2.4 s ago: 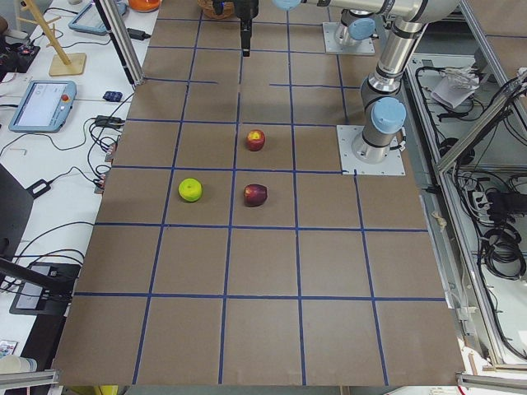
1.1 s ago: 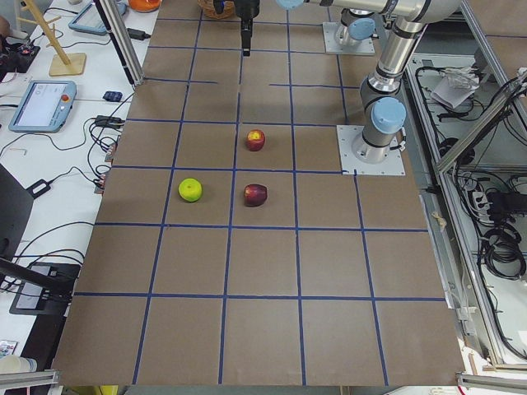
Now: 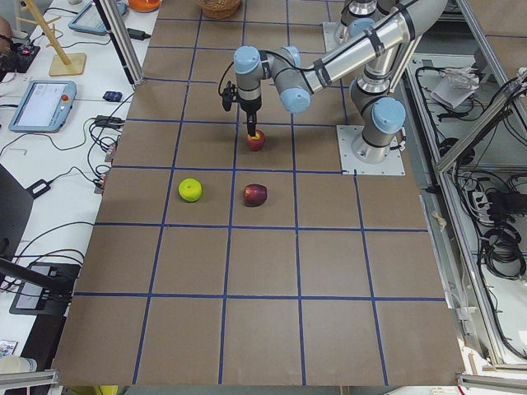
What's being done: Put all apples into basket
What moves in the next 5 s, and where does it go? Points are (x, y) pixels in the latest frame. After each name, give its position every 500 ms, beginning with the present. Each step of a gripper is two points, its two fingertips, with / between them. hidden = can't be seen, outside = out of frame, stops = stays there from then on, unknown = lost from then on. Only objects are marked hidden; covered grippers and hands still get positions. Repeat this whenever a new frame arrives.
red-yellow apple: (255, 140) (255, 140) (249, 120) (242, 99) (237, 81) (239, 77) (240, 75) (240, 75) hidden (240, 74) (237, 52)
robot's left gripper: (253, 137)/(254, 119) (256, 147)/(256, 129) (253, 147)/(253, 132) (236, 116)/(234, 102) (241, 87)/(237, 74) (244, 81)/(239, 67) (235, 90)/(231, 74) (231, 122)/(232, 104) (236, 164)/(240, 144) (248, 194)/(251, 172) (256, 203)/(259, 182)
robot's right gripper: outside outside outside outside outside outside outside (227, 33)/(229, 23) (227, 68)/(228, 58) (234, 79)/(235, 68) (241, 83)/(241, 73)

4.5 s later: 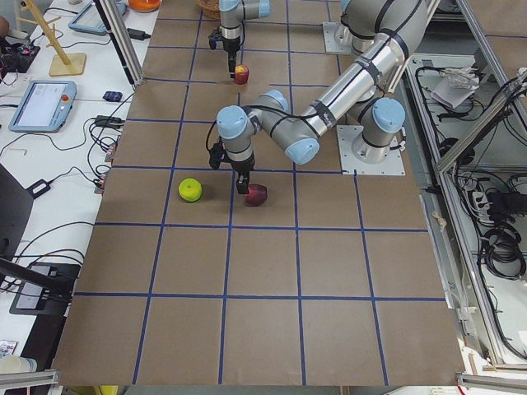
red-yellow apple: (240, 75) (237, 53) (233, 32) (231, 16) hidden hidden hidden hidden hidden hidden hidden
dark red apple: (255, 195) (255, 195) (255, 195) (251, 183) (237, 139) (235, 112) (239, 93) (242, 78) hidden hidden hidden
robot's left gripper: (247, 193)/(251, 172) (255, 202)/(258, 181) (255, 208)/(258, 188) (252, 202)/(255, 184) (236, 154)/(237, 138) (233, 106)/(227, 92) (243, 84)/(237, 71) (245, 83)/(239, 68) (238, 82)/(232, 66) (221, 106)/(216, 88) (204, 150)/(206, 131)
robot's right gripper: (234, 79)/(234, 68) (241, 83)/(241, 73) (239, 65)/(239, 56) (227, 10)/(225, 1) outside outside outside outside (213, 10)/(211, 2) (218, 44)/(213, 35) (232, 70)/(223, 61)

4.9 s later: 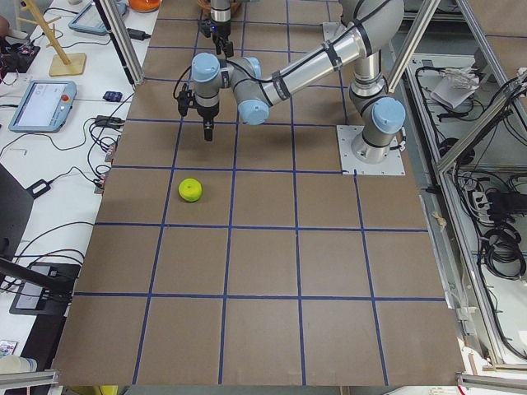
green apple: (190, 189) (190, 189) (191, 187) (195, 170) (199, 152) (209, 128) (228, 94) (238, 77) (241, 78) stops
robot's left gripper: (209, 141)/(209, 122) (181, 171)/(189, 151) (184, 196)/(191, 176) (188, 202)/(195, 183) (195, 185)/(200, 168) (208, 129)/(209, 113) (229, 89)/(227, 77) (244, 89)/(241, 77) (246, 85)/(241, 70) (249, 78)/(244, 62) (259, 67)/(255, 51)
robot's right gripper: (228, 66)/(220, 57) (241, 77)/(231, 68) (250, 85)/(240, 77) (243, 77)/(237, 69) (218, 21)/(217, 13) outside outside outside outside (223, 8)/(222, 0) (235, 42)/(235, 33)

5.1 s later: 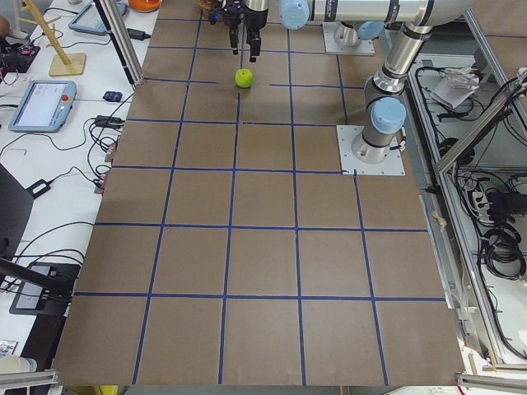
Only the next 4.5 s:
green apple: (244, 78) (244, 77) (244, 76) hidden hidden hidden hidden (207, 1) stops
robot's left gripper: (253, 62)/(250, 46) (246, 54)/(243, 37) (242, 53)/(241, 37) stops
robot's right gripper: (236, 54)/(237, 44) (240, 79)/(243, 67) (242, 85)/(243, 72) (238, 71)/(238, 60) (219, 17)/(217, 7) outside outside outside (243, 0)/outside outside

